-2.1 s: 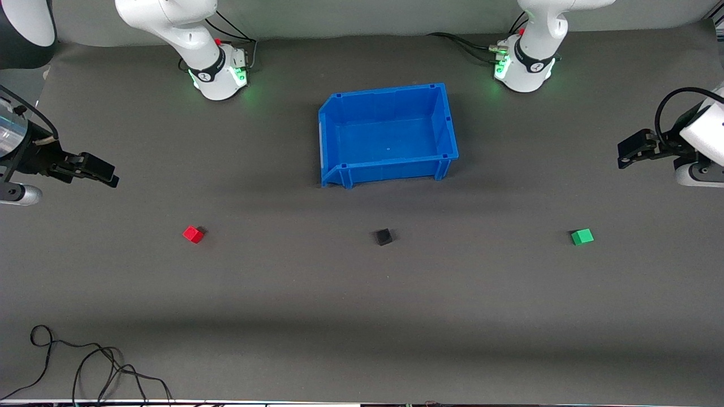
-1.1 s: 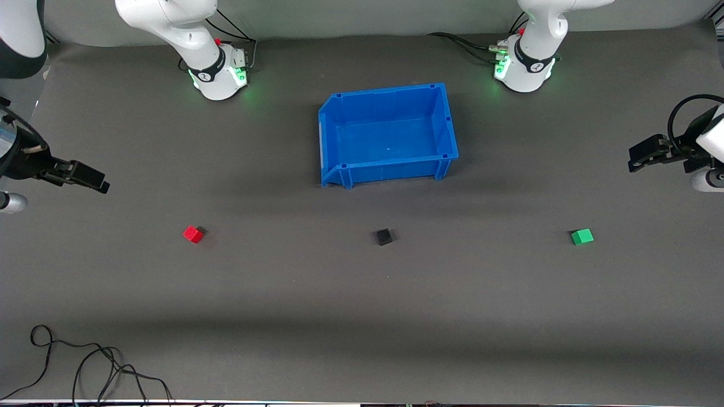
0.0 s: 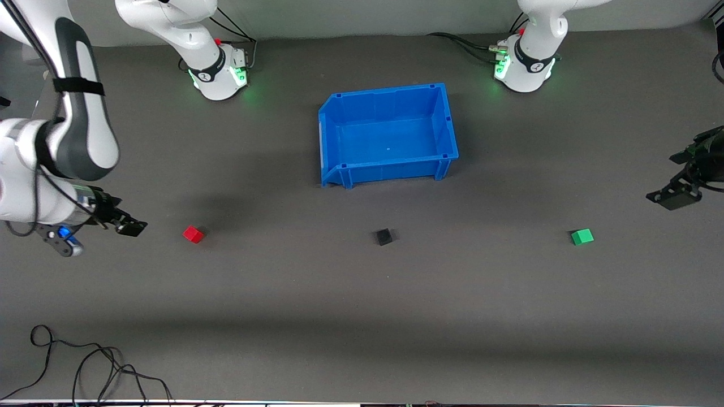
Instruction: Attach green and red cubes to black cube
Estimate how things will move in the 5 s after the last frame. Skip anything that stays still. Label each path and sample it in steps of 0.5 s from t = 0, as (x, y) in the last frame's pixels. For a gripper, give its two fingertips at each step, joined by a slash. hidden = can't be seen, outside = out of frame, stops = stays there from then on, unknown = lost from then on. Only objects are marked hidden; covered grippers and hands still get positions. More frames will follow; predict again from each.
red cube: (193, 234) (193, 234) (193, 234) (193, 234) (193, 234) (196, 235) (202, 235) (229, 240) (283, 252) (334, 253) (364, 245)
green cube: (583, 236) (583, 236) (583, 236) (583, 236) (583, 236) (583, 236) (583, 239) (561, 237) (511, 232) (460, 234) (424, 237)
robot's left gripper: (651, 198)/(672, 162) (645, 235)/(640, 197) (625, 245)/(613, 213) (604, 246)/(593, 217) (594, 248)/(584, 222) (590, 241)/(586, 230) (597, 244)/(593, 232) (573, 247)/(572, 234) (518, 238)/(519, 226) (463, 242)/(462, 230) (433, 244)/(432, 232)
robot's right gripper: (121, 204)/(145, 226) (147, 206)/(167, 227) (171, 218)/(190, 237) (174, 230)/(193, 248) (180, 232)/(195, 247) (185, 232)/(199, 247) (193, 238)/(201, 246) (212, 240)/(218, 251) (278, 248)/(282, 260) (339, 254)/(341, 266) (359, 240)/(361, 252)

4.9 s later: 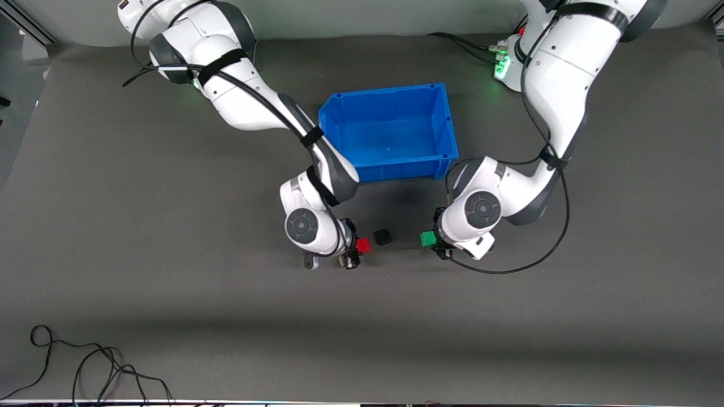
green cube: (428, 239) (414, 234) (403, 230) (401, 233) (400, 236) stops
robot's left gripper: (437, 245)/(436, 233) (421, 239)/(419, 228) (411, 235)/(410, 223) (408, 240)/(406, 228) (408, 243)/(406, 232) (415, 260)/(411, 231) (457, 289)/(450, 257) (534, 301)/(532, 263) (643, 252)/(661, 213) (667, 192)/(712, 167) (642, 183)/(690, 170)
robot's right gripper: (358, 242)/(359, 254) (361, 238)/(363, 250) (364, 242)/(366, 254) (368, 241)/(369, 253) (368, 241)/(370, 253) (368, 240)/(370, 254) (358, 242)/(362, 273) (294, 222)/(310, 254) (227, 212)/(255, 235) (170, 181)/(204, 198) (99, 170)/(139, 177)

